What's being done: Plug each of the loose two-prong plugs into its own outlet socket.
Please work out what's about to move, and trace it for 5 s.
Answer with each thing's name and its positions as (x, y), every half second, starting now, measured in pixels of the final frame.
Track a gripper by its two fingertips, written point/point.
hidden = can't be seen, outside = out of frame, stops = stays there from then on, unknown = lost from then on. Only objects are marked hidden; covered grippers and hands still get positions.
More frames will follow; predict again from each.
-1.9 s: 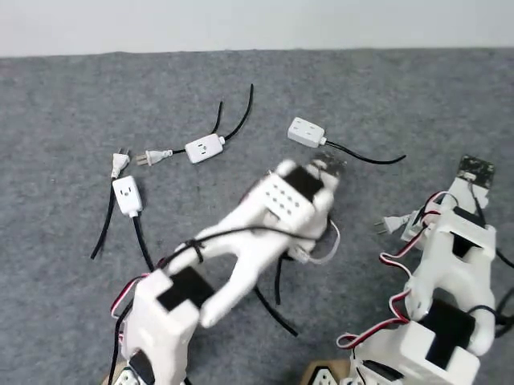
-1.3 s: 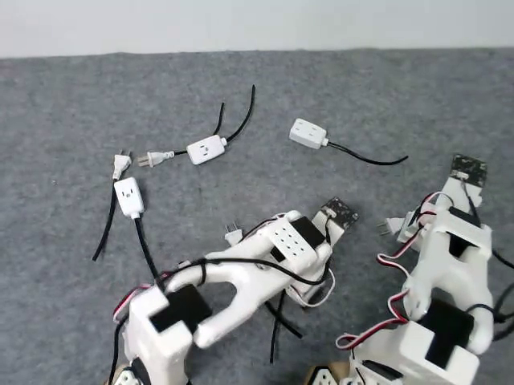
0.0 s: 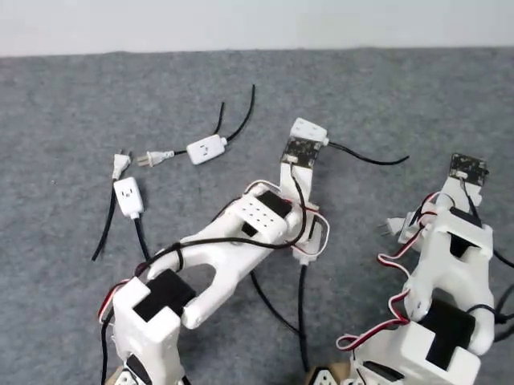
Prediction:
left gripper: (296, 241)/(323, 245) (292, 237)/(320, 244) (258, 227)/(284, 238) (245, 223)/(269, 236) (245, 223)/(269, 236) (245, 223)/(269, 236) (245, 223)/(269, 236) (245, 223)/(269, 236) (245, 223)/(269, 236) (245, 223)/(269, 236) (241, 215)/(265, 227)
right gripper: (410, 237)/(436, 245) (410, 233)/(435, 242) (410, 216)/(431, 231) (404, 211)/(423, 230) (398, 214)/(418, 233) (398, 214)/(417, 232) (398, 215)/(417, 232) (398, 215)/(417, 231) (400, 219)/(416, 233) (402, 221)/(415, 234) (403, 210)/(414, 221)

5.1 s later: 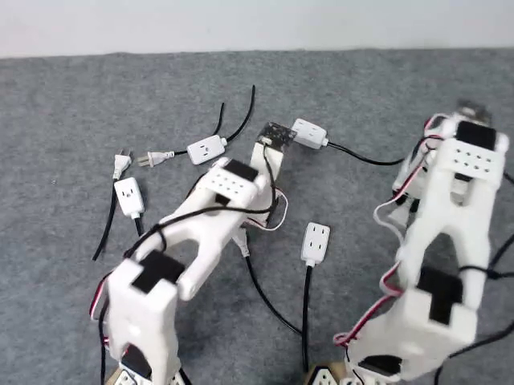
white two-prong plug with black cord: (402, 214) (365, 226) (340, 251) (333, 253) (328, 253) (324, 251) (323, 249) hidden hidden hidden hidden
white two-prong plug with black cord: (240, 240) (240, 240) (240, 240) (233, 245) (231, 246) (232, 245) (228, 245) stops
left gripper: (239, 212)/(263, 222) (243, 222)/(259, 243) (243, 226)/(255, 248) (236, 238)/(247, 261) (233, 241)/(244, 264) (233, 237)/(245, 259) (229, 240)/(241, 262) (230, 240)/(243, 262) (214, 226)/(232, 243) (185, 205)/(210, 214) (179, 201)/(205, 209)
right gripper: (402, 205)/(414, 214) (356, 221)/(370, 218) (332, 245)/(346, 242) (325, 248)/(340, 245) (321, 248)/(335, 245) (317, 247)/(332, 243) (316, 244)/(330, 241) (332, 238)/(347, 237) (343, 237)/(358, 237) (341, 242)/(355, 242) (339, 247)/(354, 247)

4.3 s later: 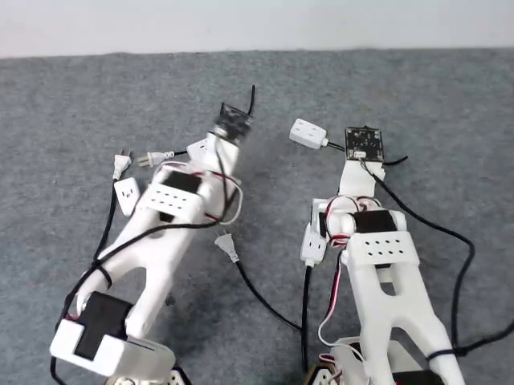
white two-prong plug with black cord: hidden hidden hidden hidden hidden (286, 251) (324, 238) (412, 233) (476, 276) (502, 293) (502, 293)
white outlet socket with black cord: (315, 244) (315, 249) (316, 254) (316, 258) (314, 260) (308, 261) (347, 252) (429, 257) (483, 302) (504, 321) (504, 321)
left gripper: (187, 207)/(212, 217) (181, 203)/(207, 211) (176, 199)/(202, 206) (168, 194)/(195, 199) (154, 188)/(181, 189) (154, 186)/(181, 187) (154, 186)/(181, 187) (155, 186)/(183, 187) (159, 185)/(186, 187) (159, 182)/(187, 183) (158, 177)/(186, 178)
right gripper: (341, 241)/(356, 241) (340, 245)/(354, 245) (338, 250)/(353, 249) (335, 256)/(349, 254) (318, 264)/(335, 260) (297, 265)/(321, 260) (336, 254)/(359, 254) (418, 252)/(438, 264) (470, 293)/(487, 313) (462, 263)/(481, 278) (414, 186)/(439, 187)

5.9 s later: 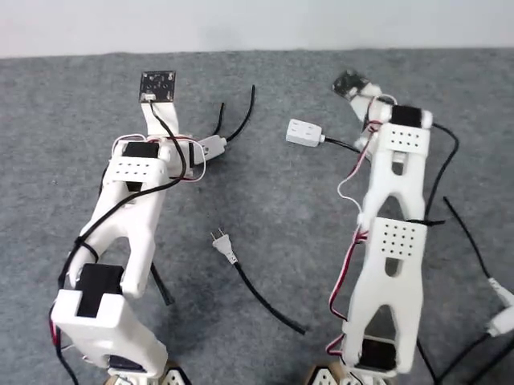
white outlet socket with black cord: (305, 133) (305, 133) (304, 140) (310, 148) (319, 163) (318, 208) (315, 220) stops
left gripper: (151, 176)/(178, 176) (151, 176)/(178, 176) (151, 176)/(178, 176) (151, 176)/(178, 176) (151, 176)/(178, 176) (152, 178)/(179, 178) (152, 186)/(179, 188) (136, 204)/(163, 205) (96, 245)/(123, 243) (66, 261)/(92, 253) (58, 261)/(84, 251)
right gripper: (361, 157)/(377, 140) (325, 155)/(337, 133) (319, 159)/(328, 138) (317, 164)/(327, 145) (316, 177)/(332, 163) (308, 223)/(328, 220) (302, 238)/(327, 234) (290, 249)/(314, 240) (257, 270)/(276, 253) (268, 283)/(270, 260) (273, 279)/(256, 262)

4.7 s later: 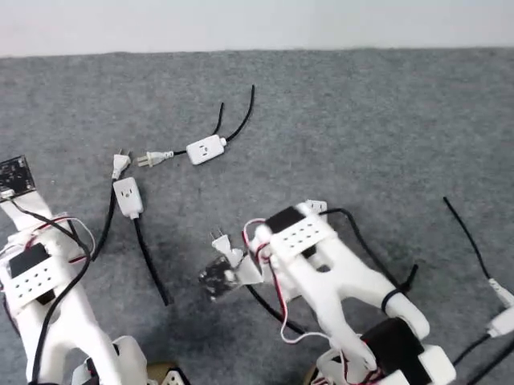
white two-prong plug with black cord: (225, 247) (225, 247) (225, 247) hidden (225, 247) (225, 247) (231, 246) (243, 244) (249, 244) (255, 241) (249, 232)
right gripper: (283, 286)/(274, 262) (267, 274)/(243, 262) (237, 269)/(212, 262) (232, 268)/(210, 255) (229, 261)/(208, 247) (230, 257)/(212, 246) (237, 253)/(222, 244) (249, 249)/(237, 240) (256, 250)/(244, 240) (261, 247)/(249, 237) (253, 240)/(246, 227)

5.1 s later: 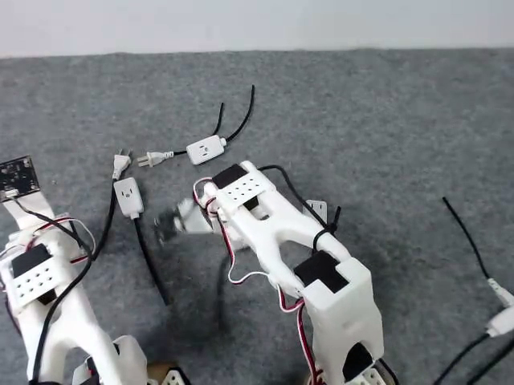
white two-prong plug with black cord: (244, 230) (226, 214) (228, 212) (243, 221) (238, 216) (243, 220) (243, 220) (243, 218) (246, 217) (236, 215) (236, 215)
right gripper: (247, 238)/(242, 224) (230, 223)/(235, 210) (231, 219)/(242, 205) (243, 222)/(258, 207) (240, 225)/(254, 210) (244, 228)/(258, 212) (245, 226)/(259, 211) (245, 227)/(255, 213) (247, 225)/(256, 212) (241, 224)/(244, 209) (241, 224)/(242, 209)

